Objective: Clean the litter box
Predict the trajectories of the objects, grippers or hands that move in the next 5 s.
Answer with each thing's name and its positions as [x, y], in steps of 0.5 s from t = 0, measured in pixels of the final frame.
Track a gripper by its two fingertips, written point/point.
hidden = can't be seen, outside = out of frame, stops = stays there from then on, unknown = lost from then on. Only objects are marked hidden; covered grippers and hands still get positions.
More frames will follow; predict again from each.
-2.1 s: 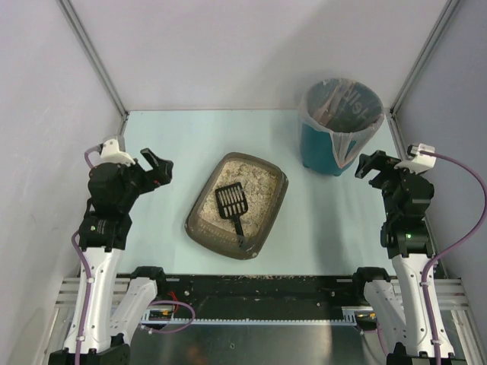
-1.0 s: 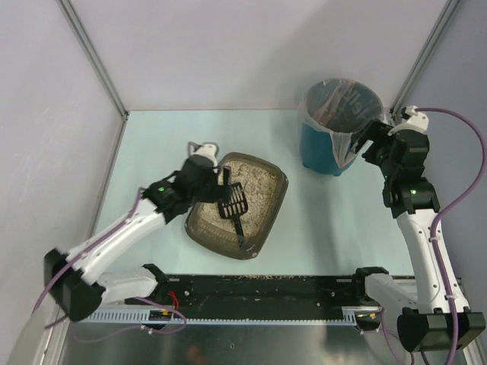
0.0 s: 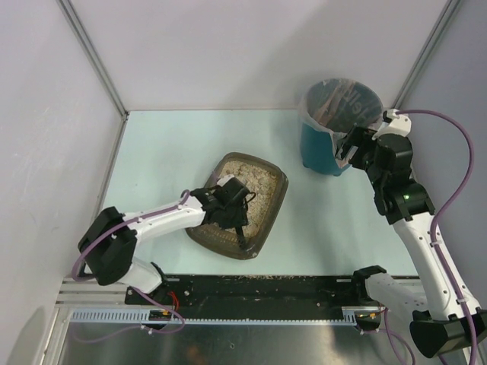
black slotted litter scoop: [233, 207] [233, 207] [234, 207] [239, 196] [243, 189] [239, 171] [243, 183] [249, 189] [251, 185] [252, 175] [250, 175]
robot's left gripper: [232, 226]/[246, 223] [232, 224]/[243, 223] [232, 220]/[240, 220] [234, 213]/[239, 213] [233, 203]/[238, 204] [230, 187]/[235, 189] [231, 197]/[235, 201] [237, 203]/[241, 208] [232, 199]/[244, 210] [209, 191]/[231, 200] [219, 204]/[232, 207]
robot's right gripper: [340, 141]/[366, 149] [346, 143]/[372, 150] [347, 147]/[373, 154] [347, 146]/[373, 154] [335, 146]/[360, 151] [289, 157]/[308, 150] [253, 173]/[267, 164] [253, 171]/[267, 164] [256, 174]/[256, 174] [260, 162]/[260, 162] [255, 161]/[255, 161]

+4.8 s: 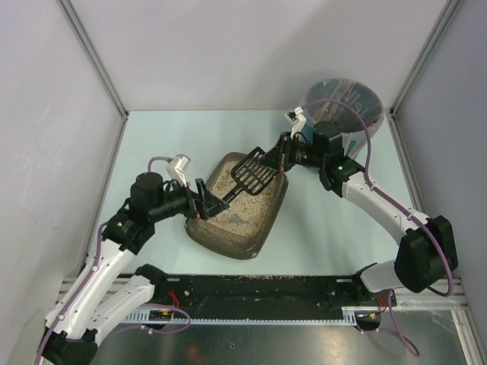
black slotted litter scoop: [250, 175] [249, 176] [247, 179] [229, 191] [220, 204] [222, 206] [226, 203] [231, 199] stops
robot's left gripper: [210, 200]/[228, 204] [227, 205]/[230, 206] [226, 207]/[228, 207] [218, 213]/[220, 212] [213, 223]/[215, 221] [218, 221]/[220, 219] [222, 216]/[224, 214] [224, 215]/[226, 213] [220, 219]/[221, 217] [219, 220]/[220, 219] [218, 223]/[219, 221]
robot's right gripper: [257, 161]/[257, 161] [255, 162]/[255, 162] [252, 165]/[262, 161] [273, 145]/[289, 138] [293, 144]/[312, 141] [307, 144]/[329, 144] [311, 143]/[334, 143] [309, 144]/[332, 144] [305, 141]/[327, 141] [301, 141]/[323, 140] [299, 142]/[321, 141]

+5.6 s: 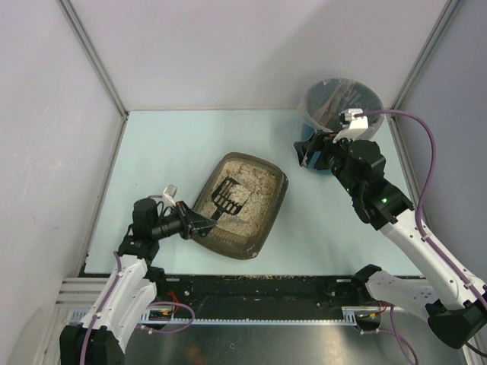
black slotted litter scoop: [228, 199] [228, 197] [228, 195] [228, 195] [228, 195] [228, 195] [229, 194] [230, 192] [230, 190] [229, 188] [228, 186]
beige litter clump: [237, 198] [235, 196] [235, 196] [235, 196] [236, 197] [236, 198] [237, 196] [240, 194] [239, 193] [238, 190] [237, 188]
robot's left gripper: [215, 223]/[216, 222] [215, 222]/[215, 221] [214, 220]/[214, 219] [214, 220]/[214, 218] [214, 220]/[214, 219] [214, 220]/[214, 219] [217, 220]/[217, 218] [216, 218]/[216, 216] [214, 215]/[215, 214] stops
robot's right gripper: [297, 143]/[319, 142] [297, 143]/[319, 141] [296, 143]/[319, 142] [296, 144]/[319, 142] [296, 144]/[318, 142] [303, 142]/[327, 139] [326, 126]/[351, 124] [310, 128]/[331, 120] [309, 126]/[323, 120] [312, 130]/[322, 125] [317, 129]/[318, 128]

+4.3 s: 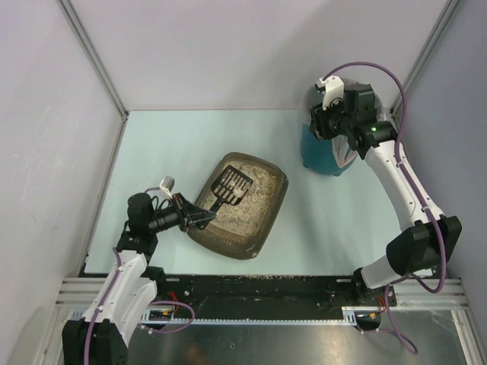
black slotted litter scoop: [229, 189] [229, 187] [228, 186] [227, 185] [227, 183] [225, 183] [220, 172] [235, 147] [264, 135] [290, 135] [317, 135]
teal bin with plastic liner: [339, 126] [340, 127] [343, 133] [335, 151] [329, 161] [327, 166] stops
beige litter clump: [238, 192] [237, 188] [237, 187] [237, 186] [236, 184] [234, 185] [230, 173] [244, 148] [273, 136] [299, 137] [325, 138]
robot's left gripper: [214, 215]/[215, 213] [214, 212]/[215, 211] [214, 210]/[214, 209] [214, 209]/[214, 208] [214, 207]/[214, 206] [212, 208]/[211, 207] [212, 209]/[212, 208] [220, 176]/[220, 174] [254, 155]/[254, 153] [282, 147]/[284, 146] [298, 156]/[300, 156]
robot's right gripper: [311, 129]/[321, 124] [316, 130]/[321, 127] [316, 132]/[316, 132] [307, 152]/[307, 152] [292, 168]/[292, 168] [280, 170]/[296, 162] [292, 143]/[316, 136] [323, 123]/[349, 127] [341, 122]/[368, 129] [354, 125]/[381, 133] [364, 114]/[393, 121]

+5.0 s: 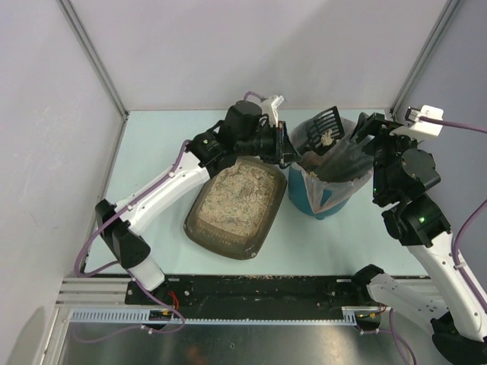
black slotted litter scoop: [320, 135] [321, 136] [318, 140] [315, 137] [317, 128] [310, 143] [289, 132] [267, 138] [246, 176] [226, 210] [224, 216]
beige litter clump: [327, 138] [325, 142] [319, 147] [316, 140] [323, 122] hidden hidden hidden hidden hidden hidden
robot's left gripper: [298, 157]/[300, 157] [296, 162]/[299, 163] [285, 157]/[288, 159] [279, 165]/[282, 167] [283, 148]/[286, 151] [279, 170]/[281, 173] [285, 161]/[288, 164] [238, 180]/[240, 180] [219, 227]/[221, 225] [221, 231]/[222, 229] [222, 232]/[224, 230]
robot's right gripper: [364, 113]/[393, 121] [364, 115]/[393, 123] [368, 117]/[397, 125] [369, 118]/[397, 127] [369, 119]/[397, 128] [369, 120]/[397, 129] [370, 119]/[398, 129] [362, 120]/[389, 128] [353, 118]/[380, 125] [355, 121]/[381, 129] [352, 123]/[377, 130]

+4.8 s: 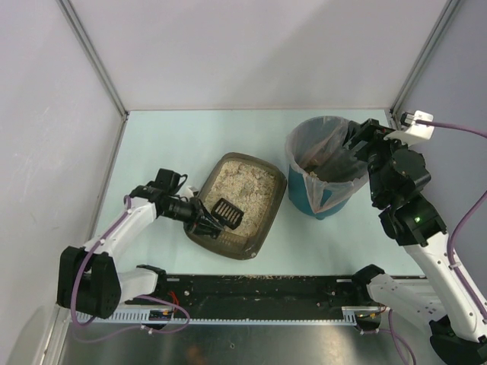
black slotted litter scoop: [224, 215] [224, 219] [228, 216] [233, 211] [237, 206] [240, 200] [242, 197] [242, 195] [241, 195] [239, 195] [235, 198]
robot's left gripper: [222, 232]/[223, 230] [222, 230]/[223, 228] [225, 224]/[226, 222] [228, 220]/[230, 218] [230, 221]/[231, 219] [231, 218]/[233, 216] [232, 217]/[234, 215] [233, 219]/[234, 218] [231, 221]/[232, 219] [228, 220]/[229, 219] [223, 223]/[224, 222]
robot's right gripper: [353, 122]/[379, 129] [351, 125]/[376, 133] [352, 127]/[378, 134] [352, 126]/[378, 133] [350, 124]/[376, 131] [350, 124]/[376, 130] [350, 123]/[376, 129] [347, 122]/[373, 127] [343, 122]/[369, 127] [339, 123]/[365, 127] [338, 123]/[363, 128]

